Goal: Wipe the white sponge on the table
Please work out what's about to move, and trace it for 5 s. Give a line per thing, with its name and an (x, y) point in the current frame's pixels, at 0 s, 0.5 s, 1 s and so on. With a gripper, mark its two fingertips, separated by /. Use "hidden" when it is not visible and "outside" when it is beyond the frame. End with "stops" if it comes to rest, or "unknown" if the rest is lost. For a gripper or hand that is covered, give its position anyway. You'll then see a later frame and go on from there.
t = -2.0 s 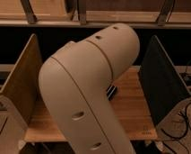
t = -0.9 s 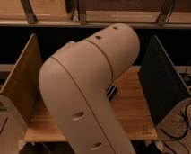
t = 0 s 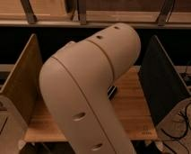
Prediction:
robot's right gripper: (68, 81)/(87, 80) (69, 73)/(88, 75) (68, 78)/(87, 80) (63, 83)/(80, 82) (64, 83)/(81, 82) (63, 84)/(80, 82) (66, 83)/(83, 83) (67, 87)/(84, 87) (72, 88)/(79, 88) (74, 84)/(75, 84) (69, 80)/(70, 80)

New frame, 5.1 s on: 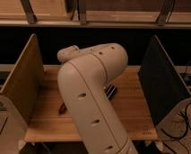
white-grey sponge: hidden (63, 87) (68, 97) (73, 103) (74, 106) (77, 110) (76, 109) (71, 108) (68, 110) (75, 116) hidden
dark red sausage-shaped item: (64, 105) (64, 105) (64, 105) (64, 105) (64, 105) (64, 105) (64, 105) (62, 105) (58, 106) stops
robot's right gripper: (68, 81)/(69, 81) (66, 87)/(67, 87) (69, 96)/(71, 96) (75, 102)/(76, 102) (76, 104)/(77, 105) (79, 111)/(81, 111) (81, 108)/(82, 109) (75, 104)/(76, 104) (71, 108)/(72, 108) (79, 115)/(81, 115) (87, 113)/(88, 113)

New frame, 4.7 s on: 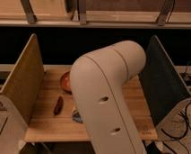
white-grey sponge: (78, 117) hidden hidden (69, 112) (70, 116) hidden hidden (71, 110) (75, 113) hidden hidden
robot's right gripper: (83, 117)/(84, 117) (89, 108)/(90, 108) (81, 103)/(82, 103) (74, 108)/(75, 108) (75, 117)/(76, 117) (83, 113)/(85, 113) (80, 104)/(82, 104) (74, 107)/(75, 106) (78, 113)/(79, 112) (85, 113)/(86, 113) (83, 106)/(84, 106)

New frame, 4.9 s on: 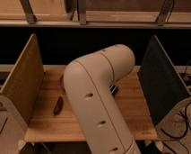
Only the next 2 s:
white-grey sponge: hidden hidden (68, 111) (76, 110) (75, 108)
robot's right gripper: (84, 108)/(85, 108) (76, 105)/(77, 105) (74, 112)/(75, 112) (81, 110)/(83, 110) (74, 107)/(84, 106)

